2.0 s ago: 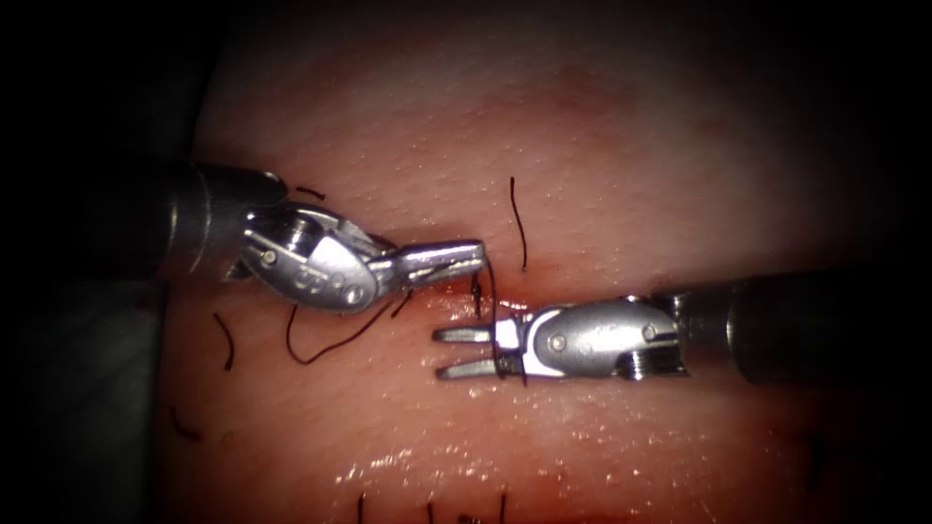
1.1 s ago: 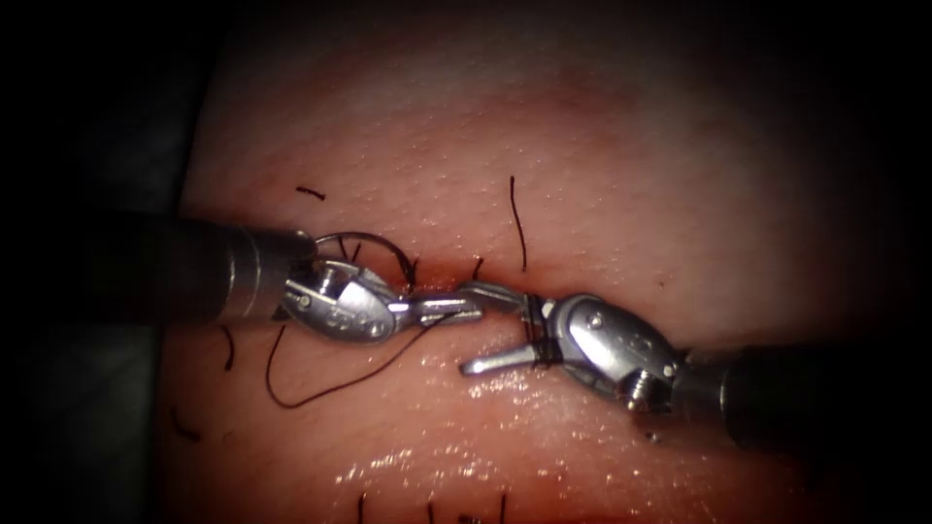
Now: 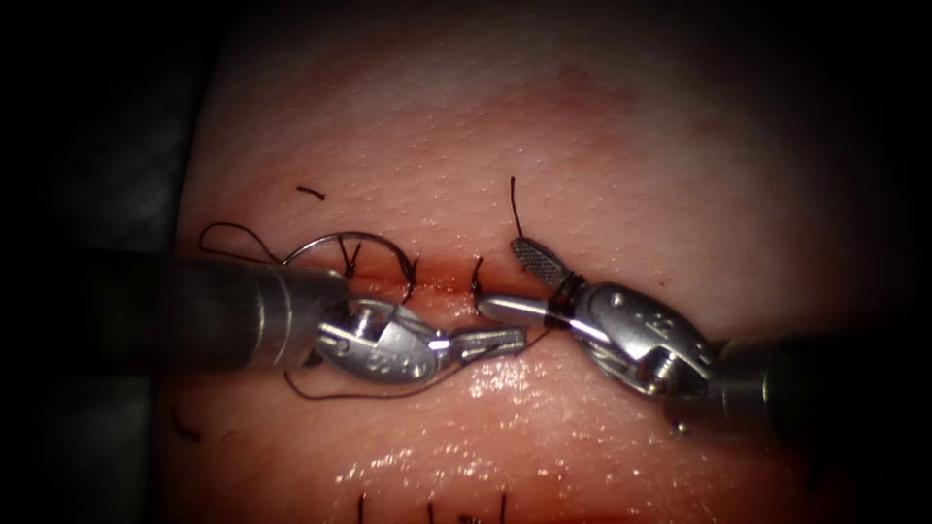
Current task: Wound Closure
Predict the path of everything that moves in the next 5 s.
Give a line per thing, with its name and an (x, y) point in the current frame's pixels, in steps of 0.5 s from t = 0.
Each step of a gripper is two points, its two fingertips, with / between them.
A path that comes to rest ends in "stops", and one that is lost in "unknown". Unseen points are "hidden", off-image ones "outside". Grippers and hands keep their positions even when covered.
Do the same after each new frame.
curved suture needle: (357, 243) (357, 243) hidden hidden (357, 243) (357, 243) (357, 244) (357, 244) (361, 242) (368, 237) (376, 232)
black suture thread: (380, 311) (392, 295) (390, 291) (387, 287) (380, 282) (374, 257) (386, 229) (398, 202) (407, 187) (413, 180) (420, 173)
left gripper: (524, 333)/(526, 345) (537, 287)/(539, 298) (527, 273)/(528, 285) (516, 267)/(517, 278) (500, 261)/(501, 273) (483, 155)/(485, 168) (503, 101)/(505, 113) (523, 46)/(525, 57) (534, 19)/(536, 27) (538, 11)/(540, 15) (542, 2)/(544, 2)
right gripper: (515, 243)/(479, 303) (539, 196)/(495, 246) (522, 178)/(477, 222) (508, 163)/(470, 196) (505, 184)/(497, 192) (503, 275)/(494, 282) (507, 303)/(498, 311) (511, 331)/(501, 339) (514, 349)/(503, 358) (516, 361)/(505, 369) (518, 373)/(506, 381)

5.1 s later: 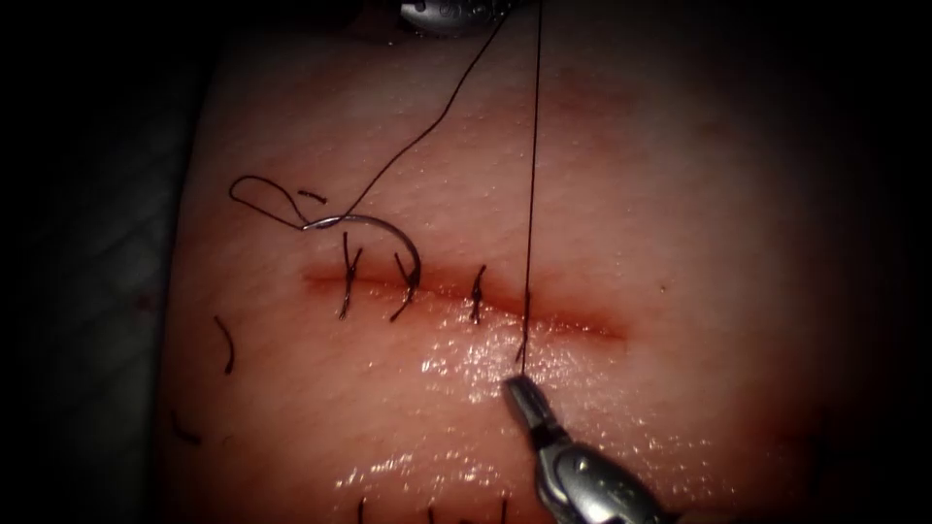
black suture thread: (421, 172) (416, 205) (411, 245) (409, 253) (407, 271) (404, 277) (399, 277) (398, 284) (400, 297) (392, 303) (383, 309)
left gripper: (543, 0)/(545, 0) (519, 91)/(520, 98) (492, 205)/(492, 220) (495, 279)/(495, 293) (494, 320)/(494, 335) (481, 296)/(481, 310) (479, 287)/(479, 300) (474, 289)/(474, 301) (466, 293)/(466, 304) (463, 322)/(462, 335) (460, 352)/(459, 365)
right gripper: (518, 376)/(507, 383) (525, 371)/(511, 393) (536, 361)/(518, 403) (506, 280)/(502, 293) (470, 231)/(468, 244) (462, 260)/(466, 275) (463, 328)/(476, 345) (473, 369)/(508, 395) (491, 394)/(555, 435) (502, 381)/(543, 409) (513, 368)/(531, 383)

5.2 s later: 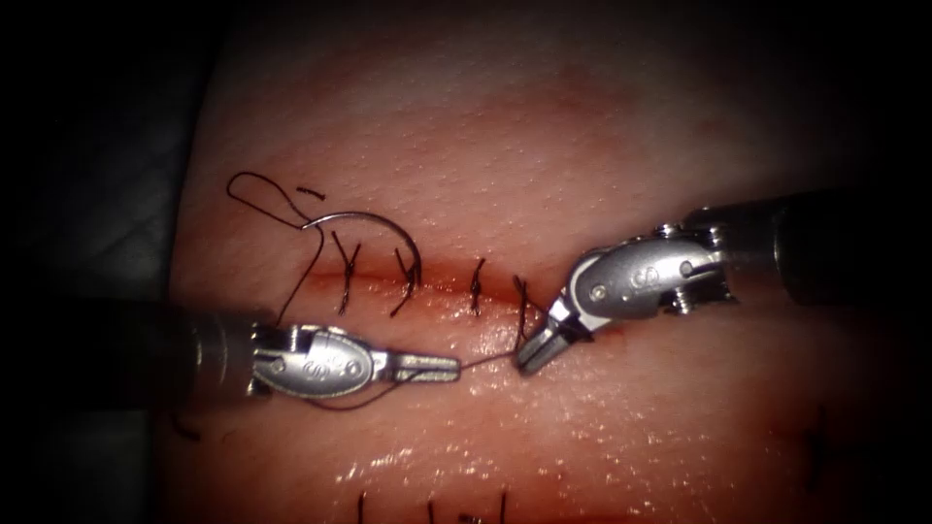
curved suture needle: (377, 227) (357, 258) stops
black suture thread: (380, 311) (351, 386) (348, 394) (350, 389) (353, 387) (354, 386) (370, 380) (384, 347) (391, 319) (391, 324) (392, 336)
left gripper: (459, 364)/(457, 377) (454, 496)/(451, 509) (440, 522)/(437, 522) outside outside outside (526, 426)/(517, 445) (527, 344)/(520, 364) (527, 255)/(523, 273) (508, 252)/(506, 268) (502, 279)/(501, 294)
right gripper: (517, 362)/(526, 373) (530, 309)/(540, 320) (527, 277)/(536, 285) (524, 270)/(532, 280) (525, 262)/(533, 273) (534, 221)/(552, 270) (568, 219)/(579, 295) (511, 274)/(511, 317) (448, 335)/(447, 352) (445, 345)/(445, 368) (470, 321)/(463, 353)

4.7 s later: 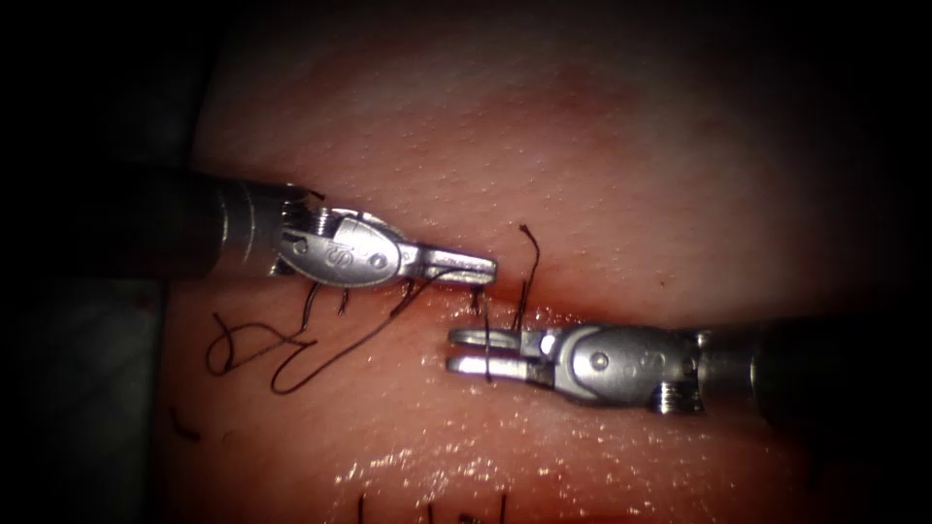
curved suture needle: (355, 263) (355, 263) (355, 263) (355, 263) (355, 263) (355, 263) (355, 263) (355, 263) (358, 262) (371, 254) (371, 253)
black suture thread: (389, 332) (393, 339) (398, 345) (400, 349) (400, 346) (400, 346) (399, 306) (397, 266) (399, 234) (403, 217) (400, 223)
left gripper: (495, 265)/(494, 281) (507, 288)/(506, 303) (519, 312)/(518, 326) (528, 324)/(528, 337) (534, 320)/(534, 333) (533, 320)/(533, 335) (529, 226)/(530, 240) (526, 132)/(527, 146) (528, 56)/(530, 68) (534, 32)/(535, 42) (525, 44)/(526, 55)
right gripper: (449, 336)/(449, 365) (484, 311)/(473, 344) (519, 286)/(498, 323) (545, 256)/(517, 293) (558, 220)/(529, 250) (537, 217)/(515, 234) (531, 248)/(514, 263) (524, 280)/(512, 293) (517, 307)/(507, 319) (518, 327)/(507, 337) (528, 342)/(508, 364)

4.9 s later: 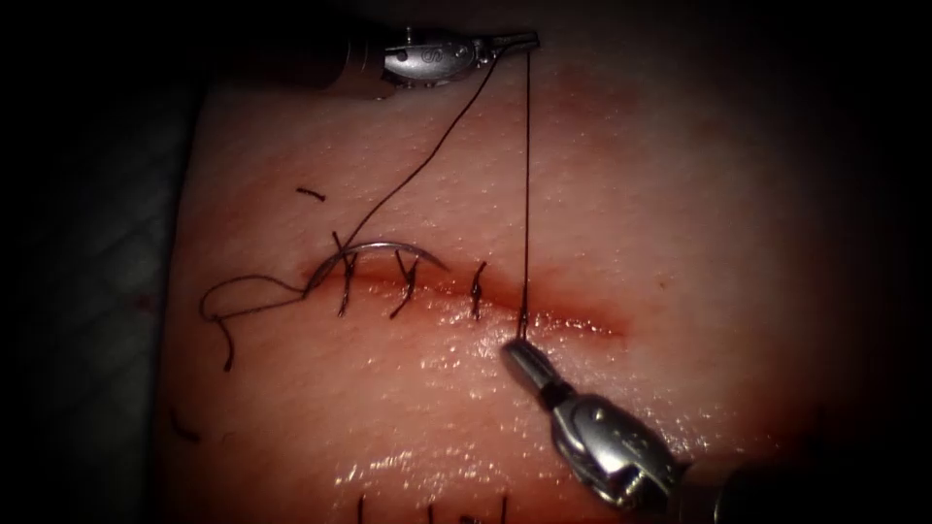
black suture thread: (403, 218) (393, 240) (400, 245) (400, 255) (406, 258) (409, 259) (412, 259) (416, 276) (390, 390) (373, 422) (376, 424)
left gripper: (537, 36)/(539, 47) (491, 71)/(492, 84) (511, 99)/(513, 114) (519, 128)/(522, 148) (540, 130)/(542, 150) (549, 135)/(552, 155) (550, 141)/(553, 162) (549, 199)/(552, 221) (543, 421)/(543, 442) (542, 522)/(539, 522) (463, 371)/(470, 447)
right gripper: (514, 341)/(504, 349) (569, 336)/(518, 393) (559, 284)/(515, 334) (542, 258)/(496, 313) (522, 247)/(478, 301) (499, 240)/(468, 276) (475, 234)/(465, 245) (556, 218)/(504, 266) (705, 245)/(660, 300) (705, 240)/(658, 297) (687, 253)/(644, 317)

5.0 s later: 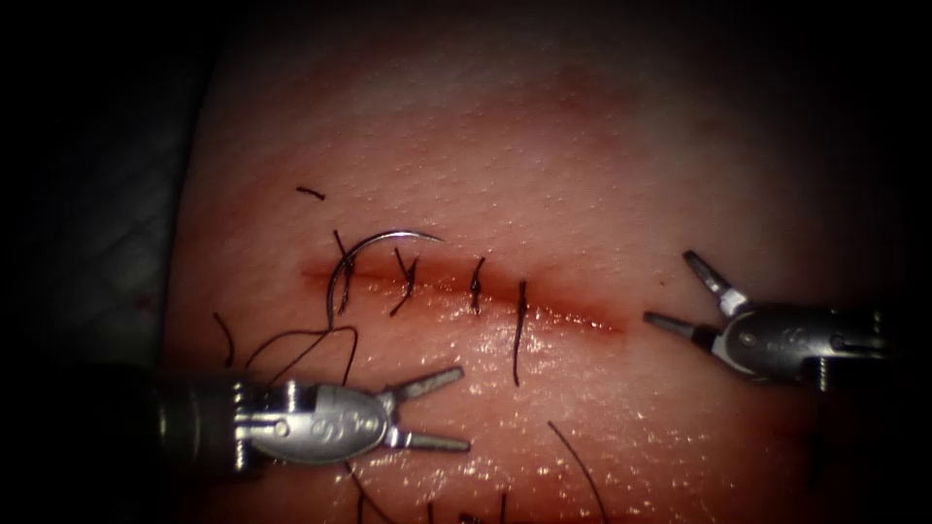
left gripper: (463, 371)/(470, 447) (457, 342)/(465, 405) (493, 352)/(496, 402) (529, 362)/(527, 399) (529, 345)/(527, 355) (518, 344)/(517, 355) (519, 347)/(517, 359) (520, 352)/(518, 365) (518, 362)/(517, 374) (403, 371)/(403, 384) (268, 250)/(271, 262)
right gripper: (687, 253)/(644, 317) (651, 274)/(612, 344) (646, 285)/(607, 354) (641, 295)/(603, 365) (603, 322)/(572, 392) (513, 306)/(497, 374) (472, 288)/(467, 353) (450, 281)/(457, 351) (444, 297)/(454, 365) (568, 311)/(549, 377) (622, 323)/(600, 387)

